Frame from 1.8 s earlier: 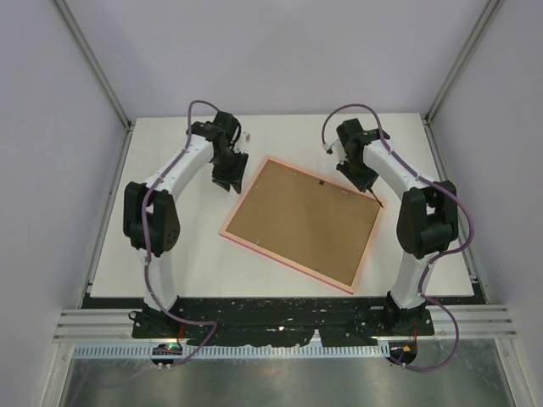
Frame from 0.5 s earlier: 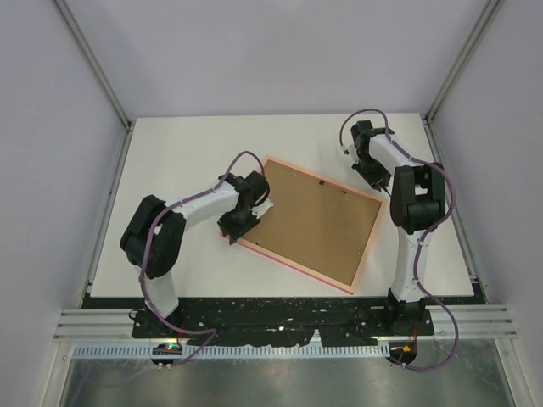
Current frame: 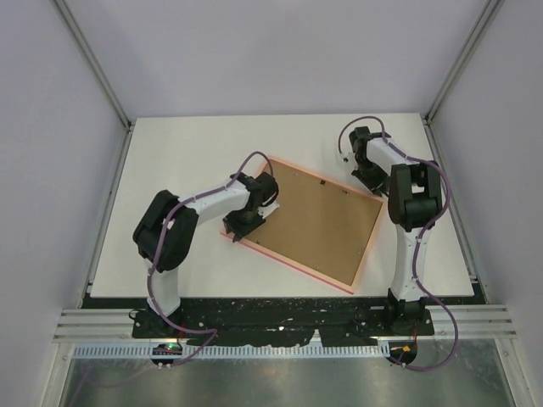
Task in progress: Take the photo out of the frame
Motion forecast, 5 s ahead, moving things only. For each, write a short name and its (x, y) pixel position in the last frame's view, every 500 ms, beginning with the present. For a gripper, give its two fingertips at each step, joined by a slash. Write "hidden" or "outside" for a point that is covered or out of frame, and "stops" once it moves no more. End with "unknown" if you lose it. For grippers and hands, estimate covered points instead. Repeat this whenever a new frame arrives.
pink picture frame: (305, 218) (314, 222) (312, 224) (312, 224) (313, 224) (317, 223) (313, 226) (311, 227) (312, 227) (318, 225) (328, 225)
red-handled screwdriver: (380, 188) (382, 198) (380, 203) (379, 203) (379, 203) (377, 203) (373, 205) (370, 207) (371, 206) (372, 205) (367, 204)
robot's left gripper: (230, 233)/(236, 240) (236, 222)/(243, 229) (249, 201)/(257, 208) (229, 217)/(236, 224) (235, 229)/(242, 237) (251, 207)/(260, 214) (251, 202)/(261, 209) (224, 222)/(232, 229) (232, 218)/(241, 225) (241, 213)/(252, 217) (264, 208)/(275, 209)
robot's right gripper: (381, 196)/(386, 192) (384, 208)/(389, 204) (380, 211)/(384, 207) (378, 210)/(382, 206) (377, 210)/(382, 206) (372, 210)/(377, 205) (364, 211)/(369, 207) (364, 210)/(368, 206) (366, 211)/(370, 206) (366, 208)/(371, 204) (358, 207)/(363, 205)

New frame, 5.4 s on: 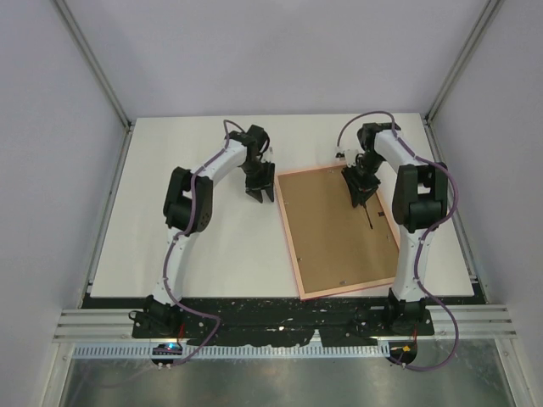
pink picture frame: (336, 226) (336, 225) (336, 225) (331, 224) (317, 224) (312, 224) stops
red-handled screwdriver: (364, 204) (378, 212) (393, 219) (399, 225) (384, 215) (375, 186) (336, 164) (293, 139) (275, 147) stops
robot's left gripper: (263, 201)/(273, 200) (264, 209)/(274, 207) (271, 213)/(280, 212) (273, 211)/(283, 210) (260, 202)/(270, 200) (255, 190)/(265, 188) (252, 188)/(260, 187) (253, 206)/(256, 205) (256, 204)/(257, 204) (244, 203)/(259, 199) (214, 158)/(240, 160)
robot's right gripper: (355, 206)/(360, 205) (403, 204)/(410, 203) (406, 228)/(412, 226) (391, 229)/(397, 227) (371, 232)/(376, 230) (368, 193)/(374, 191) (316, 159)/(321, 157) (282, 131)/(287, 131) (265, 144)/(270, 144) stops

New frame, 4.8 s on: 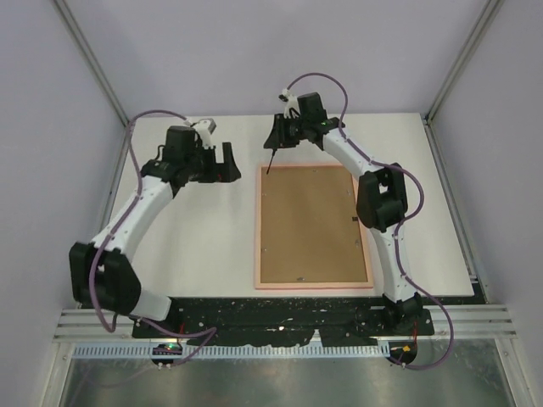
red-handled screwdriver: (275, 149) (273, 154) (271, 158) (270, 162) (268, 163) (269, 166) (268, 168) (267, 169) (266, 170) (264, 174) (262, 176)
robot's left gripper: (214, 175)/(240, 175) (235, 200)/(248, 198) (254, 204)/(262, 202) (255, 206)/(261, 204) stops
robot's right gripper: (265, 147)/(269, 147) (266, 146)/(270, 145) (264, 148)/(269, 148) (260, 160)/(265, 160) (259, 161)/(263, 161) (259, 163)/(263, 162) (258, 167)/(262, 166) (257, 168)/(261, 167) (256, 171)/(261, 169) (255, 174)/(259, 171) (254, 177)/(258, 173)

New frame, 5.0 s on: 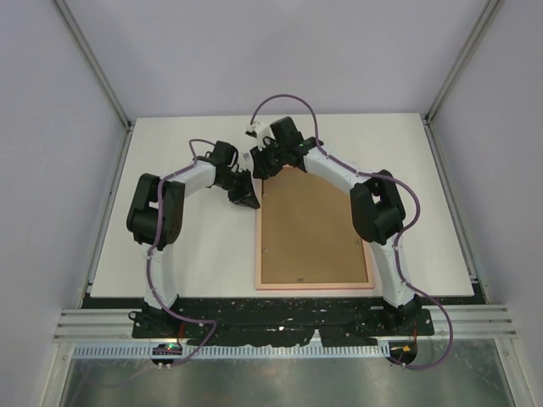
red-handled screwdriver: (262, 176) (262, 179) (262, 182) (262, 189) (279, 170) (276, 183) (273, 197) (271, 207) (269, 212) (267, 220) (264, 224)
robot's right gripper: (254, 177)/(258, 174) (254, 181)/(257, 176) (254, 186)/(256, 181) (253, 192)/(256, 188) (269, 171)/(273, 167) (269, 196)/(272, 192) (261, 209)/(264, 204) (262, 208)/(265, 203) (260, 212)/(263, 207) (258, 224)/(261, 219) (252, 227)/(254, 222)

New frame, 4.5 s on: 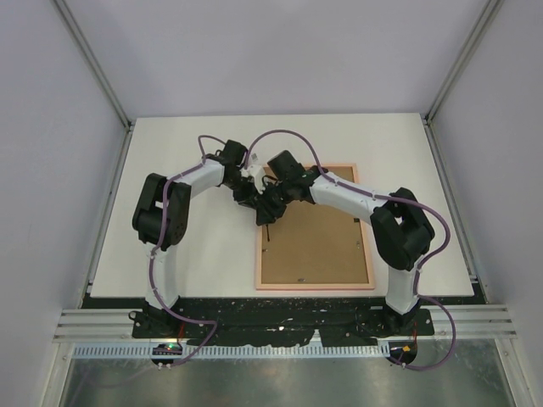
red-handled screwdriver: (266, 221) (264, 224) (261, 226) (261, 226) (262, 227) (263, 228) (262, 229) (261, 231) stops
robot's right gripper: (258, 224)/(260, 219) (252, 227)/(254, 222) (253, 225)/(256, 221) (253, 225)/(256, 220) (253, 225)/(256, 220) (253, 229)/(256, 224) (253, 230)/(255, 225) (251, 233)/(254, 228) stops

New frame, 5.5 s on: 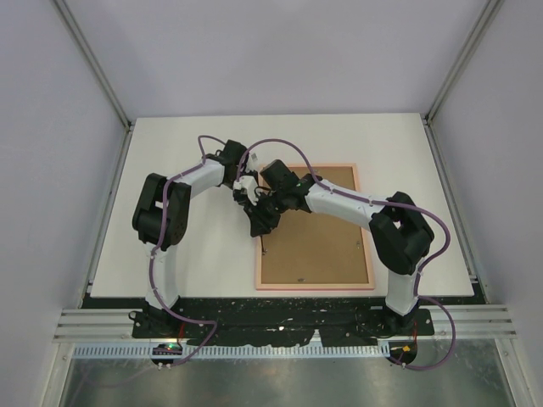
red-handled screwdriver: (260, 233) (261, 233) (262, 234) (263, 236) (309, 215) (366, 188) (382, 189) (398, 189) (401, 190) (396, 193) (394, 194)
robot's right gripper: (252, 235)/(254, 230) (253, 235)/(255, 230) (254, 236)/(255, 231) (255, 240)/(256, 235) (274, 215)/(276, 210) (367, 189)/(371, 187) (397, 204)/(401, 203) (396, 193)/(401, 194) (392, 188)/(398, 189) stops

